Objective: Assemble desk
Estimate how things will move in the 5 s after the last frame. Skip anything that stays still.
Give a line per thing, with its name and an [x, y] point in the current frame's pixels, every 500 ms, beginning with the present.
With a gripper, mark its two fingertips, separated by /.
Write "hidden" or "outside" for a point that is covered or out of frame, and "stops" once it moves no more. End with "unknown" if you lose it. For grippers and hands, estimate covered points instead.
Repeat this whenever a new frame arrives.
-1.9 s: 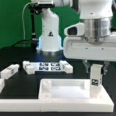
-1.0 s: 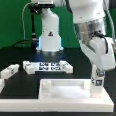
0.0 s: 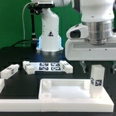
white desk leg with tags: [97, 82] [97, 82] [96, 82] [96, 83] [97, 83] [97, 83] [95, 83] [90, 82] stops
white desk top: [70, 91] [70, 91] [70, 90] [70, 90] [70, 91] [69, 88] [66, 83] [65, 89] stops
gripper: [89, 72]/[110, 72] [86, 77]/[105, 72] [91, 75]/[101, 74] [93, 74]/[102, 76] [96, 74]/[102, 76] [101, 74]/[102, 78] [104, 76]/[102, 79] [104, 74]/[102, 81] [112, 59]/[112, 63] [112, 59]/[112, 63] outside

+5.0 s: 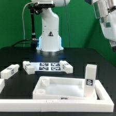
gripper: outside [111, 53]/outside [87, 63]/[102, 63] [85, 63]/[102, 62] [70, 67]/[85, 65] [69, 67]/[84, 65] [68, 65]/[82, 62] [64, 67]/[77, 64] [63, 68]/[76, 65] [62, 70]/[75, 68] [66, 70]/[72, 69]

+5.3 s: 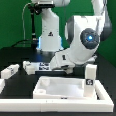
white desk leg with tags: [66, 67] [65, 56] [62, 46] [57, 44] [52, 43] [48, 45] [39, 40] [49, 29] [58, 43] [48, 52] [38, 60]
gripper: [66, 70]/[71, 69] [65, 62]/[71, 61] [60, 48]/[66, 47] [58, 46]/[65, 45] [48, 37]/[56, 36] [44, 38]/[52, 37] [34, 30]/[44, 30] [43, 17]/[54, 17] [54, 31]/[64, 31] [46, 33]/[56, 34] [29, 46]/[39, 46]

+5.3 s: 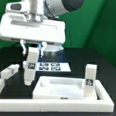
white desk leg with tags: [32, 66] [31, 60] [26, 59] [19, 64] [23, 65] [30, 67] [37, 69] [40, 71] [42, 72] [43, 77] [42, 79]
gripper: [28, 56]/[37, 57] [38, 57]/[48, 57] [21, 49]/[31, 48] [17, 54]/[27, 55] [19, 55]/[29, 55] [21, 54]/[32, 54] [27, 59]/[37, 59] [35, 58]/[45, 58] [38, 64]/[48, 64] [38, 67]/[47, 66] [37, 70]/[46, 70]

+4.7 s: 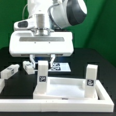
white desk leg with tags: [91, 82] [90, 81] [90, 81] [90, 81] [90, 81] [90, 81] [90, 81] [90, 81] [91, 81] [94, 79] [96, 81]
white desk top: [65, 90] [64, 89] [64, 89] [64, 89] [64, 89] [64, 89] [64, 89] [64, 89] [65, 89] [68, 89] [70, 90]
white desk leg with tags: [43, 79] [41, 78] [40, 78] [40, 78] [40, 78] [41, 78] [41, 78] [41, 78] [42, 79] [43, 79] [47, 80]
gripper: [37, 69]/[47, 69] [36, 70]/[47, 70] [31, 70]/[52, 70] [30, 70]/[51, 70] [36, 67]/[57, 63] [31, 68]/[51, 64] [31, 69]/[52, 64] [33, 74]/[53, 70] [36, 73]/[47, 71] [38, 72]/[45, 72] [49, 73]/[50, 75]

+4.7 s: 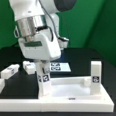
white desk leg with tags: [96, 79] [97, 82] stops
white desk leg with tags: [44, 79] [49, 80] [47, 81] [47, 81] [47, 81] [47, 81] [48, 81] [49, 81] [48, 82] [46, 82] [46, 81]
gripper: [40, 72]/[45, 73] [51, 73]/[51, 76] [45, 72]/[55, 75] [43, 74]/[58, 74] [33, 73]/[54, 70] [39, 72]/[49, 71] [39, 71]/[46, 72] [46, 70]/[46, 72] [45, 69]/[50, 73] [42, 73]/[57, 74] [37, 73]/[58, 72]

